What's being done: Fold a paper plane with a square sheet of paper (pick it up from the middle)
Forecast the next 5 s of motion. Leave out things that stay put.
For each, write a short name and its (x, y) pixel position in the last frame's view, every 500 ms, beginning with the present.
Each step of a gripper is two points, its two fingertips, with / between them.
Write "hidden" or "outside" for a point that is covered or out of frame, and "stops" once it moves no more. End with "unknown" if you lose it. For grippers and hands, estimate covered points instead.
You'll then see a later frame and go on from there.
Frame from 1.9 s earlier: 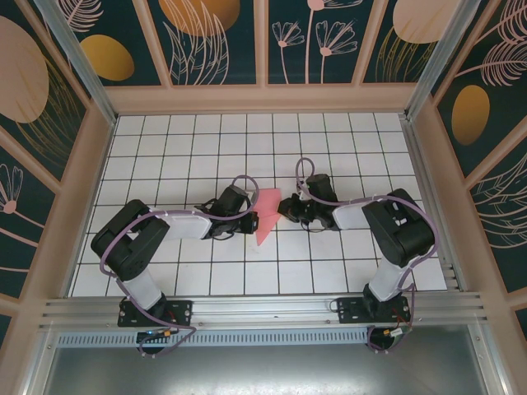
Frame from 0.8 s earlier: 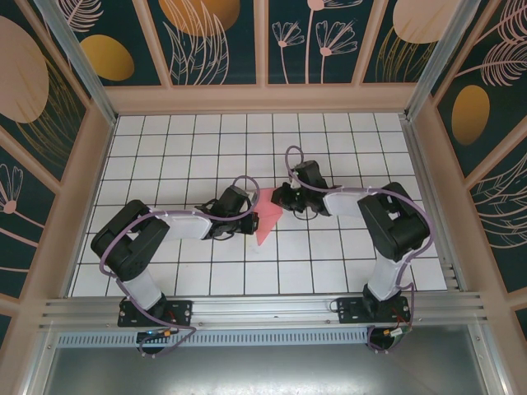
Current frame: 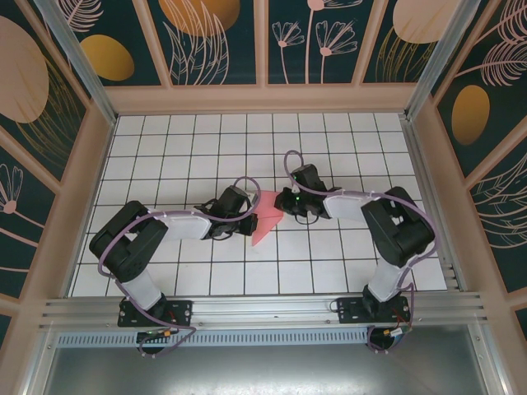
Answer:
robot's left gripper: (254, 224)/(254, 224) (254, 224)/(254, 224) (254, 224)/(254, 224) (254, 224)/(254, 224) (254, 224)/(254, 224) (254, 224)/(254, 224) (254, 224)/(254, 224) (253, 224)/(254, 224) (238, 215)/(248, 216) (264, 228)/(266, 227) (263, 238)/(265, 238)
robot's right gripper: (276, 205)/(278, 205) (268, 221)/(269, 221) (269, 225)/(270, 225) (272, 213)/(273, 214) (274, 220)/(276, 220) (278, 216)/(279, 217) (280, 216)/(281, 217) (269, 221)/(271, 222) stops

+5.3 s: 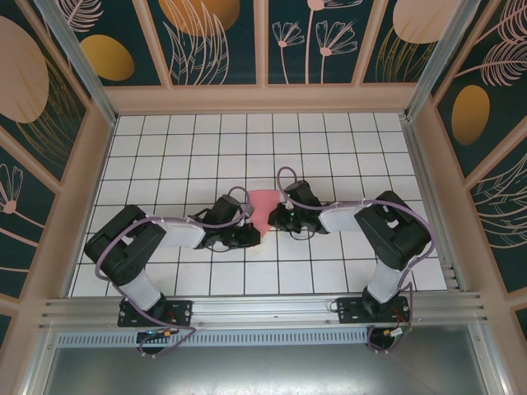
robot's left gripper: (259, 242)/(261, 242) (251, 250)/(253, 249) (258, 232)/(261, 232) (257, 238)/(258, 237) (257, 237)/(257, 237) (256, 237)/(257, 237) (256, 237)/(257, 237) (256, 237)/(257, 237) (249, 239)/(249, 239) (247, 220)/(250, 220) (243, 223)/(246, 223)
robot's right gripper: (270, 222)/(271, 222) (270, 222)/(271, 222) (270, 222)/(271, 222) (267, 219)/(268, 220) (263, 229)/(263, 229) (276, 216)/(277, 217) (282, 204)/(284, 205) (271, 219)/(272, 220) (280, 212)/(282, 213) (277, 207)/(287, 213) (267, 212)/(276, 217)

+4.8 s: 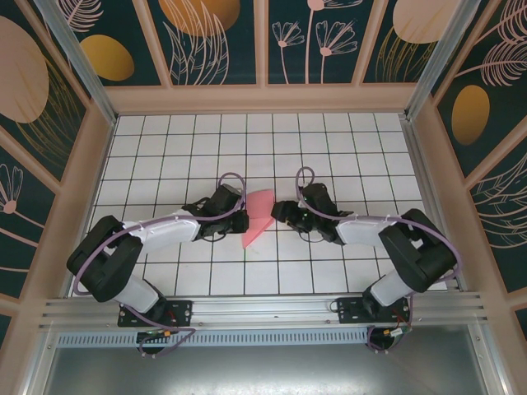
pink paper: (258, 214) (258, 214) (259, 214) (259, 213) (259, 213) (259, 213) (259, 214) (265, 217) (267, 218) stops
robot's left gripper: (244, 223)/(246, 223) (241, 224)/(249, 224) (246, 230)/(260, 230) (245, 230)/(260, 231) (245, 232)/(259, 233) (246, 232)/(255, 233) (249, 232)/(251, 232) (257, 233)/(259, 234) (259, 234)/(260, 234) (262, 234)/(263, 234) (262, 237)/(263, 237)
robot's right gripper: (272, 212)/(282, 218) (258, 205)/(266, 208) (257, 202)/(262, 204) (257, 202)/(260, 204) (257, 201)/(259, 202) (257, 202)/(260, 203) (259, 201)/(264, 204) (281, 191)/(290, 196) (282, 207)/(289, 211) (278, 209)/(283, 211) (273, 212)/(277, 214)

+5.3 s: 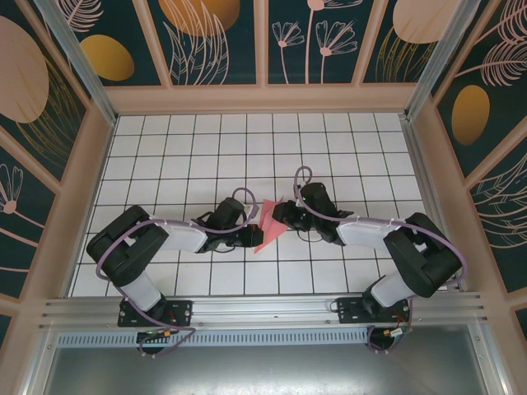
robot's right gripper: (272, 213)/(276, 215) (269, 217)/(273, 219) (268, 218)/(272, 219) (267, 218)/(270, 220) (266, 217)/(269, 219) (265, 215)/(268, 217) (265, 217)/(268, 218) (266, 215)/(268, 217) (261, 209)/(264, 211) (264, 213)/(267, 214) (265, 213)/(268, 215)

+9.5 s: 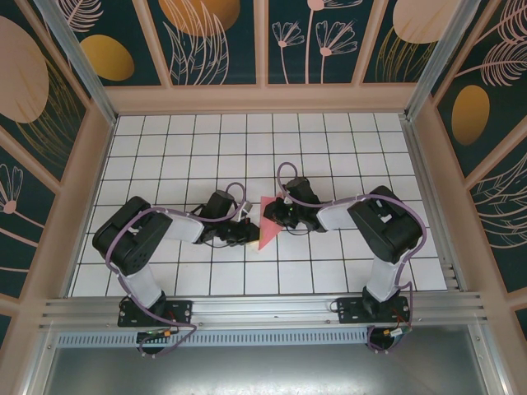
robot's left gripper: (260, 239)/(262, 238) (259, 240)/(261, 240) (259, 241)/(259, 241) (257, 242)/(258, 242) (253, 246)/(255, 245) (245, 248)/(247, 248) (261, 229)/(265, 228) (262, 237)/(265, 236) (256, 245)/(259, 244) (255, 242)/(258, 242) (262, 239)/(266, 238)

